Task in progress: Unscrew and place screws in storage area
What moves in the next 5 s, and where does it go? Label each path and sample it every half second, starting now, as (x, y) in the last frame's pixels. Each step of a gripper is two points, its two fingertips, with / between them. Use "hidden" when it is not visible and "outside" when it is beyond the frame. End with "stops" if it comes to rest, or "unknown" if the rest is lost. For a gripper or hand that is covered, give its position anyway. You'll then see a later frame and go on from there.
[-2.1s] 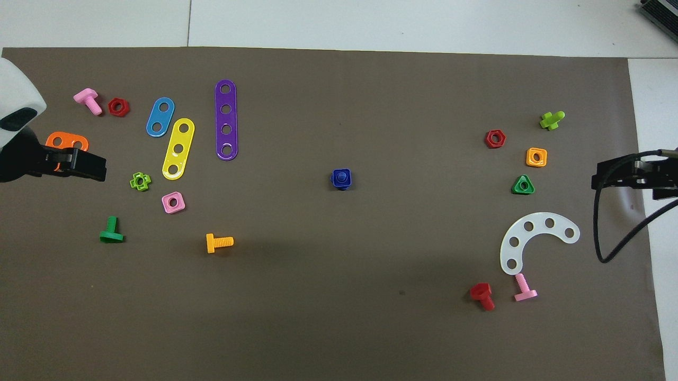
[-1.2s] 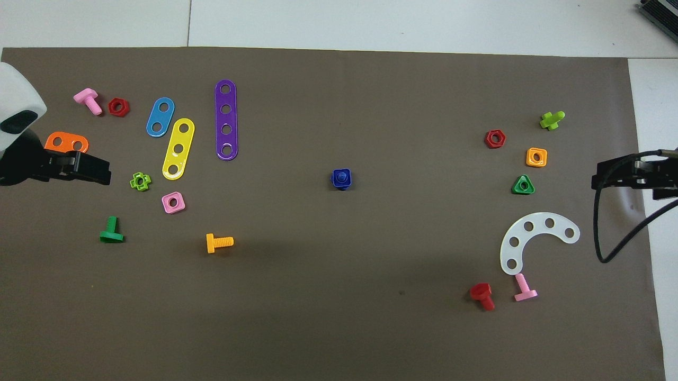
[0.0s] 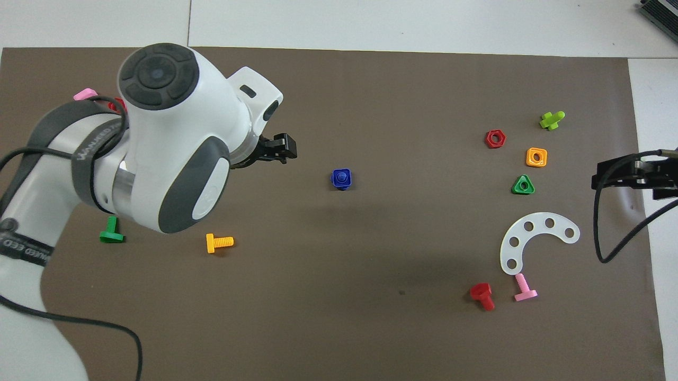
robot's left gripper: (281, 156)/(233, 162) (338, 152)/(296, 160) (354, 148)/(316, 155) (356, 159)/(321, 163) (355, 163)/(322, 166) (357, 172)/(325, 173) (359, 177)/(329, 176) (356, 178)/(330, 177) (354, 175)/(329, 175) stops

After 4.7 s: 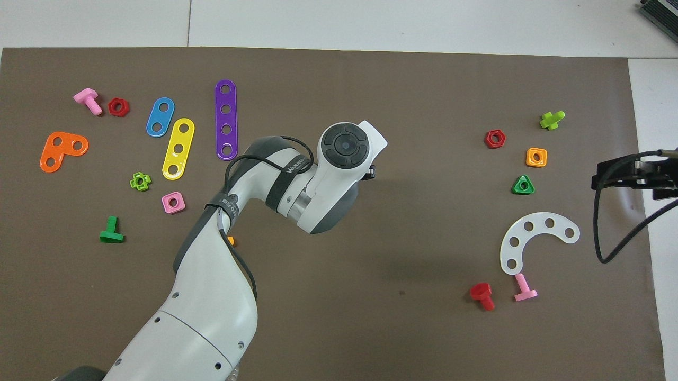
blue square nut: hidden hidden hidden (262, 151) (232, 163) (217, 183) (217, 190) stops
blue triangular-head screw: hidden hidden (340, 181) (340, 181) (340, 181) (340, 181) hidden hidden hidden hidden (408, 150)
robot's left gripper: (350, 175)/(332, 175) (350, 175)/(332, 175) (348, 170)/(329, 171) (299, 147)/(279, 148) (228, 161)/(208, 159) (223, 183)/(205, 180) (228, 180)/(191, 174) (174, 154)/(129, 151) (119, 157)/(69, 156) (88, 168)/(30, 166) (93, 168)/(35, 165)
robot's right gripper: (655, 192)/(597, 182) (655, 192)/(597, 182) (655, 192)/(597, 182) (643, 192)/(587, 184) (512, 171)/(462, 166) (378, 163)/(337, 157) (357, 175)/(322, 172) (351, 180)/(335, 179) (349, 176)/(334, 175) (346, 176)/(338, 176) (382, 153)/(374, 153)

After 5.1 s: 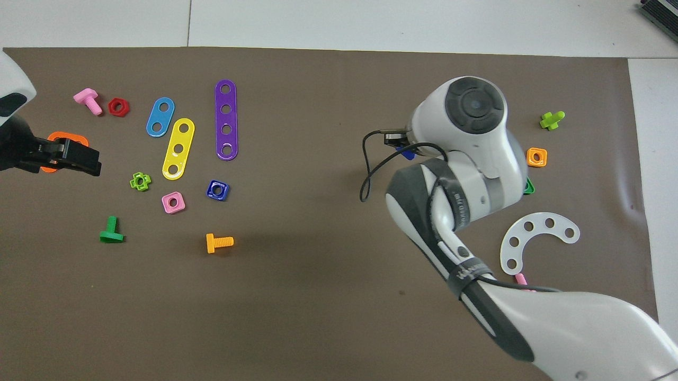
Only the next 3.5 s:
blue triangular-head screw: (408, 150) (472, 180) (488, 187) stops
robot's left gripper: (93, 168)/(35, 165) (89, 163)/(31, 161) (96, 154)/(38, 151) (88, 154)/(29, 151) (76, 163)/(15, 162) (77, 162)/(16, 161) (76, 165)/(15, 164) (79, 176)/(19, 174)
robot's right gripper: (421, 143)/(413, 143) (482, 174)/(474, 174) (494, 181)/(487, 182) (534, 167)/(497, 165) (620, 187)/(568, 180) outside/(639, 194) outside/(631, 186) (668, 195)/(608, 188)

